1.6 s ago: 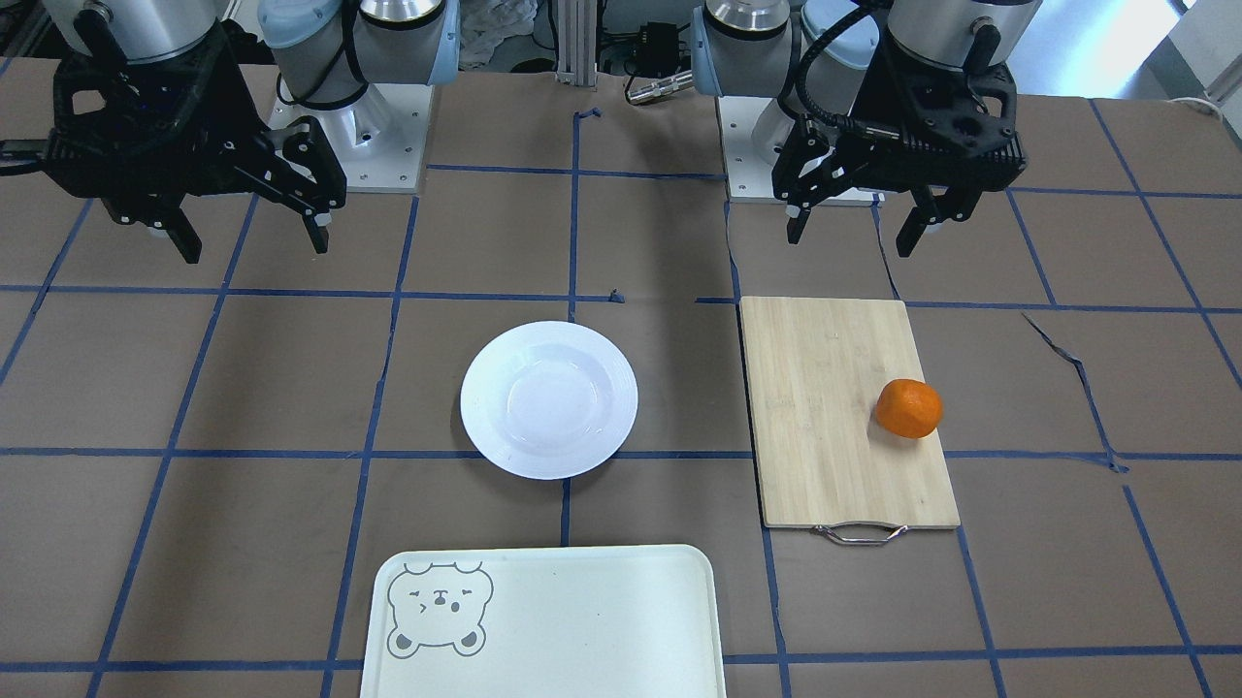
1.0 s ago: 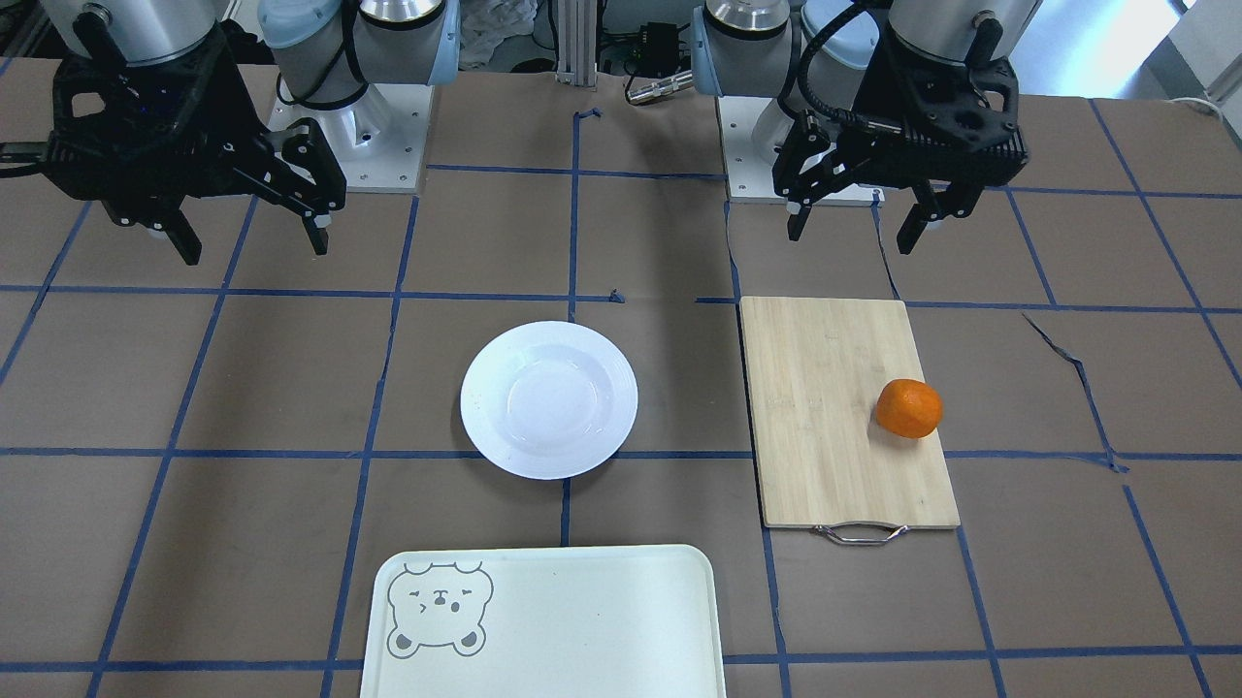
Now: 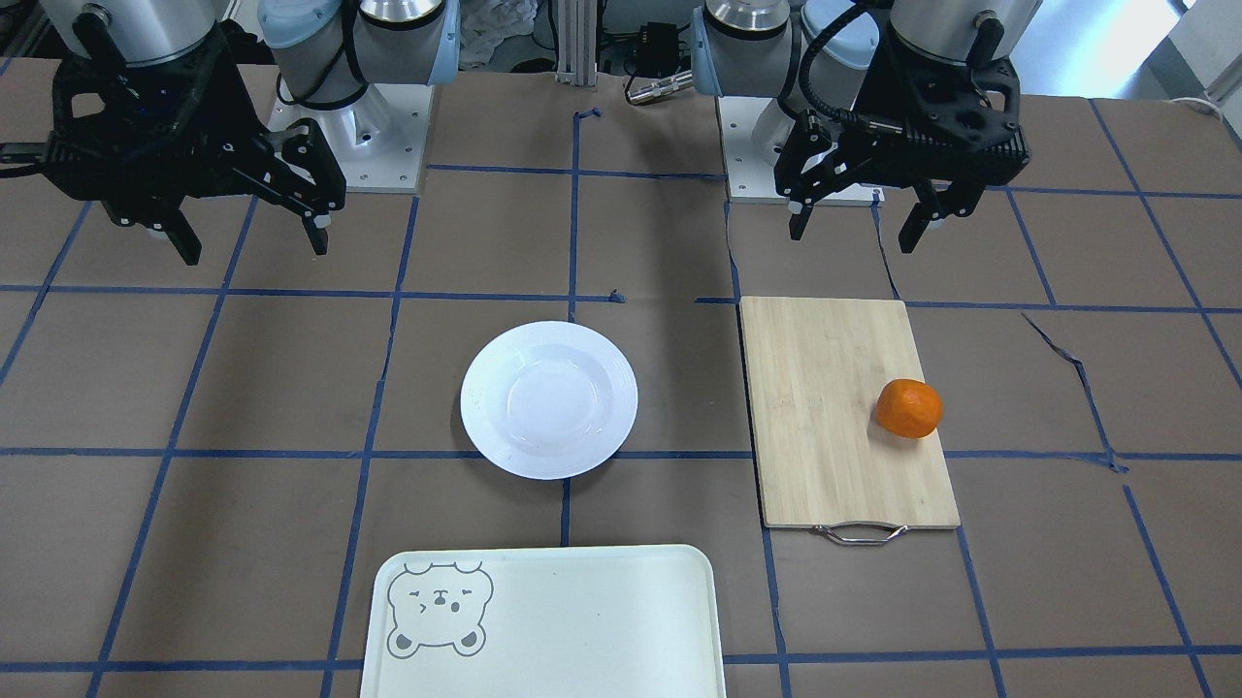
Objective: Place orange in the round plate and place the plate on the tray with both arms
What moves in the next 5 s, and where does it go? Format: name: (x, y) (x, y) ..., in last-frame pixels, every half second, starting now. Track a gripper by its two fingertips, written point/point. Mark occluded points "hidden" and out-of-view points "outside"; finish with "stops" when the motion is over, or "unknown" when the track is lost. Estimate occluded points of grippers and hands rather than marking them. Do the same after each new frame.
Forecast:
orange: (908, 407) (908, 407) (908, 407) (908, 407) (908, 408) (906, 410) (904, 412) (856, 413) (729, 414) (636, 413) (601, 409)
robot's left gripper: (900, 244)/(800, 234) (914, 253)/(816, 245) (926, 317)/(841, 316) (963, 364)/(889, 353) (965, 397)/(897, 370) (956, 417)/(890, 390) (938, 420)/(891, 400) (905, 424)/(855, 412) (770, 420)/(717, 423) (631, 383)/(580, 396) (575, 374)/(525, 386)

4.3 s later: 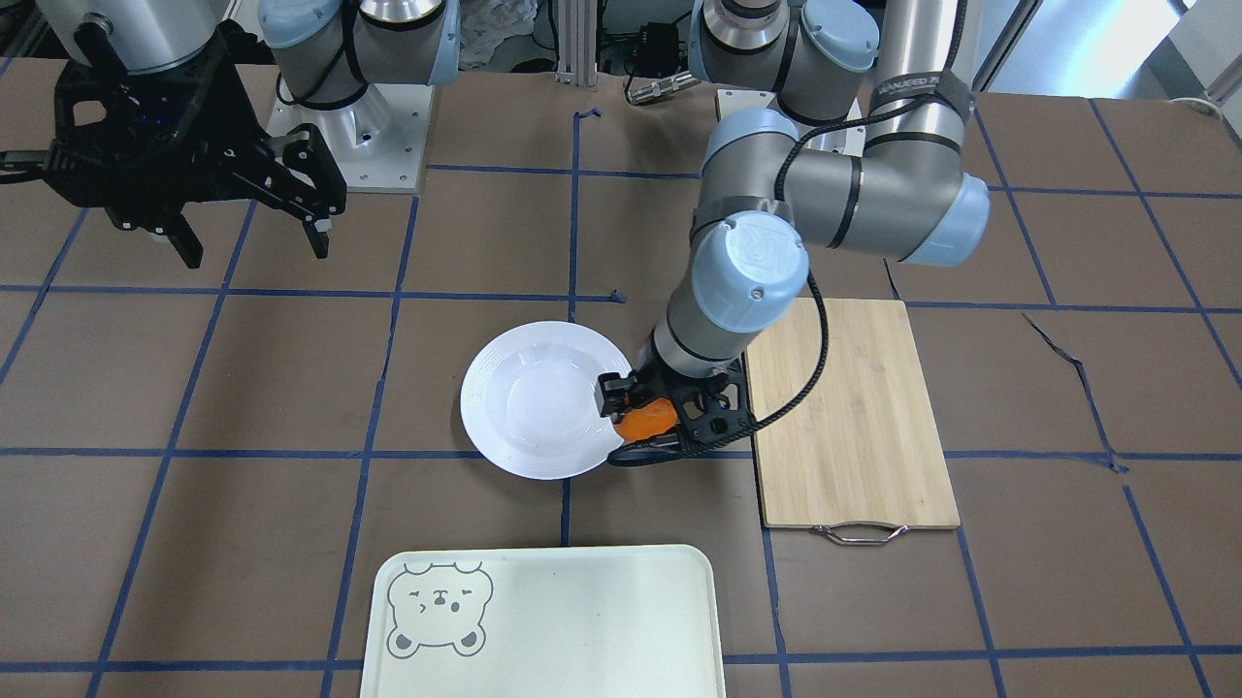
orange: (648, 415) (613, 410) (578, 405) (547, 401) stops
robot's left gripper: (670, 398)/(618, 410) (585, 371)/(535, 383) (574, 381)/(523, 393) (612, 390)/(541, 403) (738, 353)/(656, 356) (817, 260)/(725, 261) (854, 234)/(755, 236) (886, 225)/(782, 223) (886, 217)/(784, 214) stops
robot's right gripper: (321, 249)/(206, 258) (322, 249)/(206, 258) (322, 249)/(207, 258) (322, 249)/(207, 258) (312, 266)/(203, 277) (366, 342)/(286, 355) (460, 384)/(398, 396) (505, 412)/(451, 419) (510, 413)/(461, 417) (515, 411)/(471, 413) (517, 408)/(473, 410)

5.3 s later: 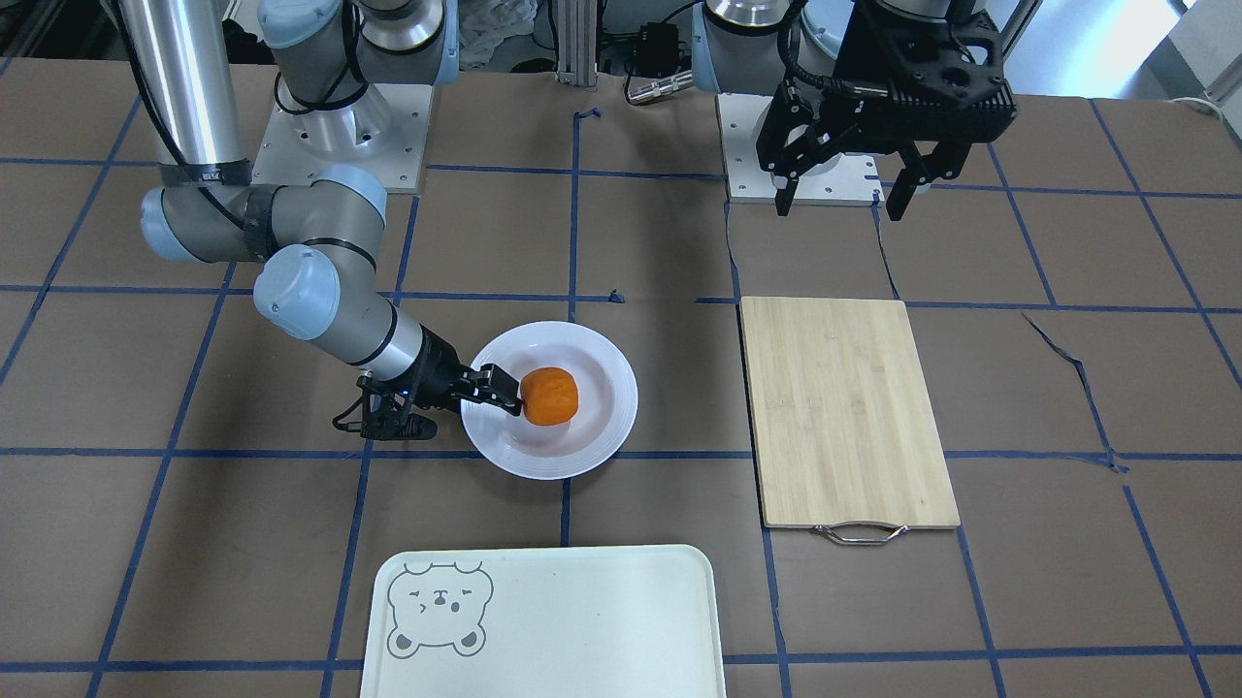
orange: (549, 396) (547, 393) (549, 406) (554, 431) (553, 493) (547, 586) (540, 680) (532, 689) (525, 694) stops
round white plate: (549, 399) (547, 399) (544, 405) (541, 416) (533, 467) (521, 551) (509, 636) (506, 646) stops
robot's right gripper: (519, 407)/(476, 409) (511, 399)/(497, 400) (502, 396)/(492, 396) (495, 397)/(491, 398) (491, 435)/(487, 435) (473, 571)/(468, 570) (456, 636)/(451, 635) (442, 652)/(424, 644) (374, 670)/(300, 652) (308, 536)/(214, 524) (318, 364)/(216, 359)

